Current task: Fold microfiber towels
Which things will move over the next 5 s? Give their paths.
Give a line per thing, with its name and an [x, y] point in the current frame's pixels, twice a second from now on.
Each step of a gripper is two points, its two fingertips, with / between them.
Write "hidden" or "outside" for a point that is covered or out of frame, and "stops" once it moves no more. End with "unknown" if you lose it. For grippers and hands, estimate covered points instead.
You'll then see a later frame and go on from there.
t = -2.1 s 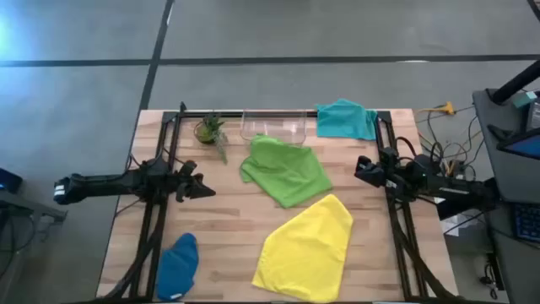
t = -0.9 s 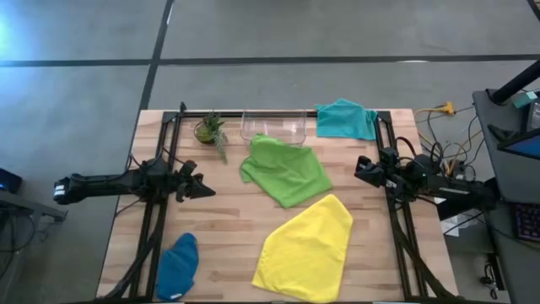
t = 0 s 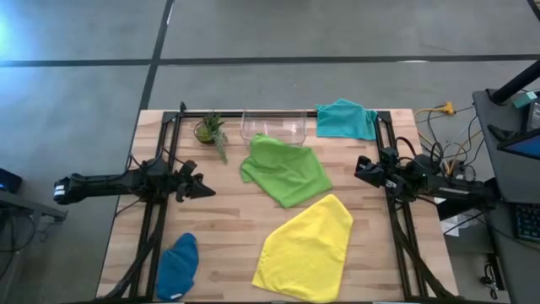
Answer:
robot's left gripper: [218, 197]/[218, 197] [218, 197]/[218, 197] [218, 197]/[218, 197] [220, 190]/[220, 190] [211, 153]/[211, 153] [209, 156]/[209, 156] [263, 209]/[263, 209] [240, 217]/[240, 217] [220, 219]/[220, 219] [215, 230]/[215, 230] [218, 239]/[218, 239]
robot's right gripper: [354, 175]/[354, 175] [355, 172]/[355, 172] [361, 142]/[361, 142] [385, 129]/[385, 129] [341, 144]/[341, 144] [307, 180]/[307, 180] [333, 198]/[333, 198] [316, 220]/[316, 220] [291, 228]/[291, 228] [296, 235]/[296, 231] [339, 223]/[347, 221]

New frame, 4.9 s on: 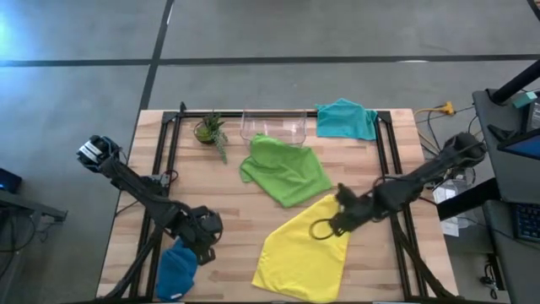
yellow microfiber towel: [305, 253] [305, 253] [305, 253] [304, 249] [295, 212] [285, 168] [273, 244] [281, 256] stops
robot's left gripper: [217, 241]/[217, 241] [219, 237]/[219, 237] [220, 236]/[220, 236] [228, 227]/[228, 227] [257, 206]/[257, 206] [233, 166]/[233, 166] [226, 177]/[226, 177] [239, 184]/[239, 184] [245, 225]/[245, 225] [244, 241]/[244, 241] [247, 234]/[247, 234]
robot's right gripper: [335, 221]/[342, 217] [348, 225]/[355, 225] [341, 217]/[346, 218] [327, 205]/[327, 205] [306, 191]/[306, 191] [275, 155]/[275, 154] [279, 246]/[279, 246] [283, 247]/[283, 241] [283, 262]/[283, 253] [287, 237]/[286, 230] [295, 243]/[293, 236]

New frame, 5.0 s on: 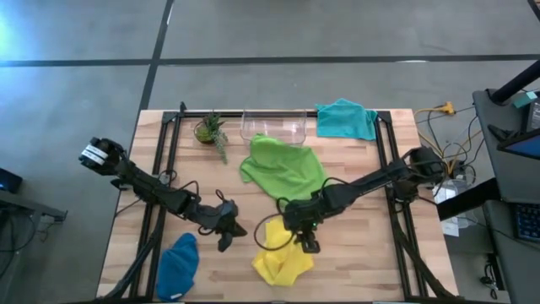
yellow microfiber towel: [283, 255] [283, 255] [283, 255] [283, 256] [285, 257] [285, 258] [285, 257] [283, 245] [281, 235] [279, 231] [278, 226]
robot's left gripper: [247, 234]/[247, 234] [247, 232]/[247, 232] [247, 233]/[247, 233] [245, 236]/[245, 236] [246, 236]/[246, 236] [246, 236]/[246, 236] [246, 236]/[246, 236] [253, 235]/[253, 235] [266, 201]/[266, 205] [279, 210]/[279, 221] [284, 216]/[285, 223]
robot's right gripper: [295, 243]/[293, 236] [318, 269]/[315, 262] [304, 255]/[302, 248] [307, 258]/[305, 251] [308, 263]/[305, 257] [311, 269]/[309, 265] [310, 269]/[310, 269] [293, 224]/[293, 224] [288, 209]/[288, 209] [283, 204]/[283, 204] [284, 195]/[284, 195]

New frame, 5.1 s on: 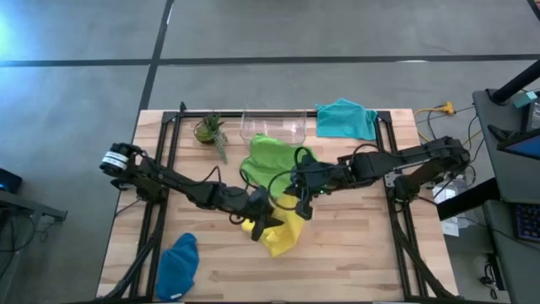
yellow microfiber towel: [278, 225] [280, 211] [285, 203] [285, 202] [278, 189] [266, 161] [254, 159] [240, 174] [226, 185] [206, 185] [214, 188]
green microfiber towel: [284, 171] [284, 171] [284, 171] [284, 171] [284, 171] [284, 171] [284, 171] [284, 171] [284, 171] [291, 170] [323, 166]
robot's left gripper: [284, 218]/[284, 223] [282, 219]/[282, 223] [280, 220]/[280, 223] [273, 222]/[273, 223] [251, 212]/[251, 212] [228, 151]/[228, 151] [218, 138]/[218, 138] [221, 163]/[221, 163] [203, 156]/[203, 156] [197, 158]/[197, 158] [199, 161]/[199, 161]
robot's right gripper: [284, 191]/[284, 191] [294, 171]/[295, 171] [304, 163]/[304, 163] [307, 164]/[307, 164] [317, 165]/[317, 165] [314, 133]/[314, 133] [318, 118]/[318, 117] [317, 172]/[317, 172] [281, 181]/[281, 181] [290, 185]/[290, 185] [346, 170]/[346, 170]

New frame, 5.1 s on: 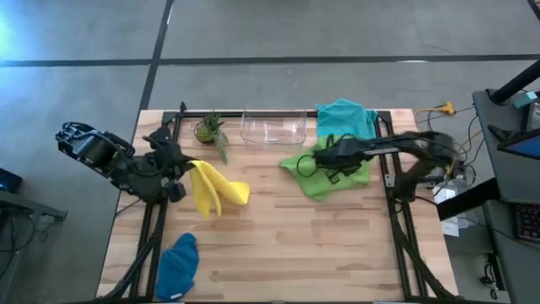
yellow microfiber towel: [216, 188] [235, 182] [256, 171] [257, 170] [256, 171] [253, 167] [260, 170] [268, 158] [273, 152] [271, 183] [263, 222]
robot's left gripper: [201, 162]/[201, 162] [226, 155]/[226, 155] [246, 144]/[246, 144] [246, 140]/[246, 140] [246, 140]/[246, 140] [240, 136]/[240, 136] [235, 157]/[235, 157] [231, 132]/[231, 132] [229, 117]/[229, 117] [232, 206]/[232, 206] [233, 252]/[233, 252]
robot's right gripper: [350, 168]/[350, 168] [322, 165]/[322, 165] [282, 195]/[286, 189] [259, 196]/[270, 183] [259, 191]/[268, 183] [271, 181]/[271, 181] [311, 153]/[311, 153] [317, 135]/[317, 135] [319, 117]/[319, 117] [309, 214]/[309, 214] [307, 254]/[307, 254]

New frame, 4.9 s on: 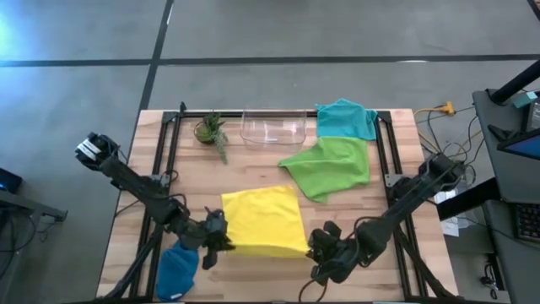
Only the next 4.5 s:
yellow microfiber towel: [263, 222] [263, 224] [262, 225] [261, 223] [260, 219] [259, 214] [256, 211] stops
robot's left gripper: [235, 249]/[235, 249] [231, 258]/[231, 258] [231, 259]/[231, 259] [228, 237]/[228, 237] [227, 219]/[227, 219] [229, 204]/[229, 204] [222, 193]/[226, 200] [219, 199]/[224, 209] [232, 206]/[232, 206] [231, 193]/[231, 193]
robot's right gripper: [307, 254]/[307, 254] [308, 261]/[308, 261] [302, 251]/[302, 251] [298, 227]/[298, 227] [295, 208]/[295, 208] [294, 197]/[294, 197] [293, 190]/[296, 186] [281, 216]/[281, 209] [275, 226]/[275, 225] [275, 235]/[275, 235]

